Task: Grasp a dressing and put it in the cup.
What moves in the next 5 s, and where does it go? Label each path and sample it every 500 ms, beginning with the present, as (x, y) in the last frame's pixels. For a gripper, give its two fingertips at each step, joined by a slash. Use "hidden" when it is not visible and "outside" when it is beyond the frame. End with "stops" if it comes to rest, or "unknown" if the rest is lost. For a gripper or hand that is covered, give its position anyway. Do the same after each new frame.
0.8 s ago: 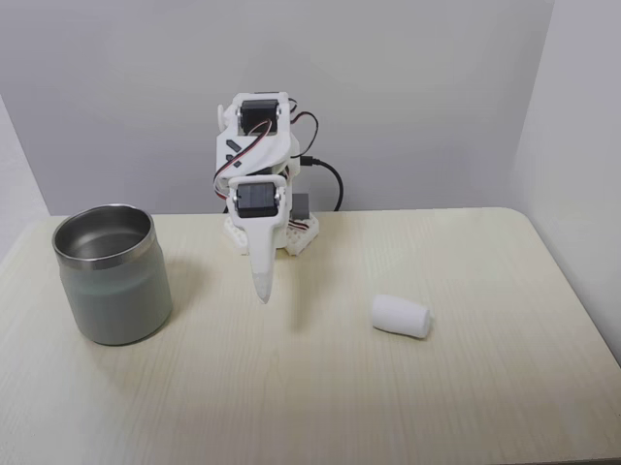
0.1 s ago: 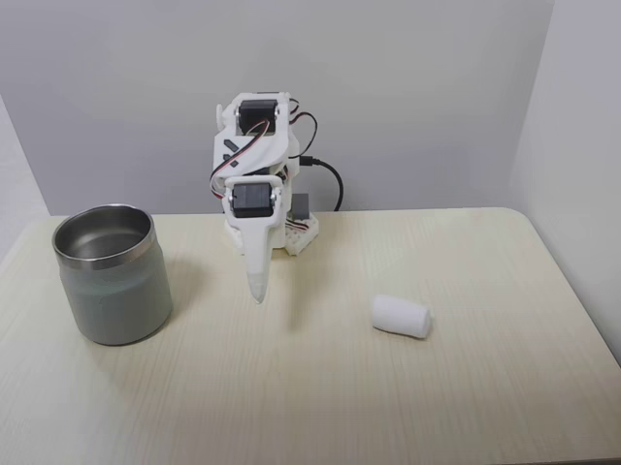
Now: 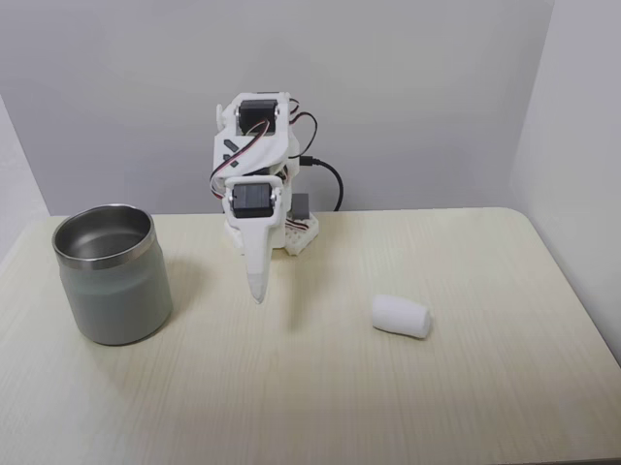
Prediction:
white gauze roll: (401, 316) (401, 316) (401, 316) (401, 316) (401, 316) (401, 316) (401, 317) (396, 322) (405, 288) (403, 223) (301, 148)
white robot gripper: (259, 299)/(259, 303) (284, 265)/(293, 256) (308, 231)/(330, 215) (331, 219)/(382, 209) (364, 270)/(424, 251) (379, 301)/(431, 278) (374, 328)/(422, 304) (377, 338)/(415, 316) (392, 304)/(424, 284) (389, 239)/(427, 224) (284, 162)/(325, 164)

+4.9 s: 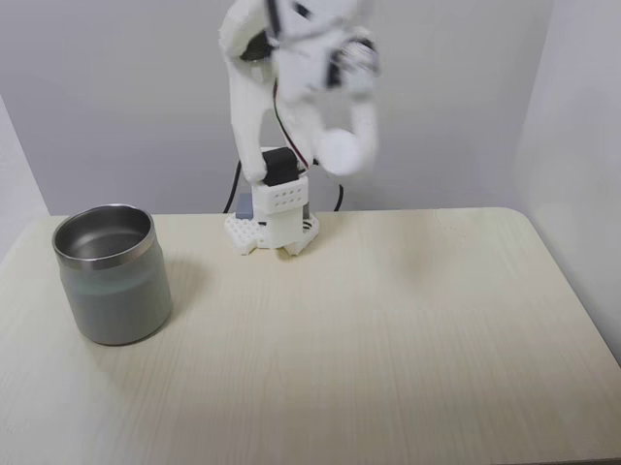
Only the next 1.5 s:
white gauze roll: (337, 152) (157, 133) (79, 155) (68, 206)
white robot gripper: (316, 167)/(367, 167) (157, 143)/(157, 153) (85, 162)/(64, 176) (71, 208)/(50, 223)

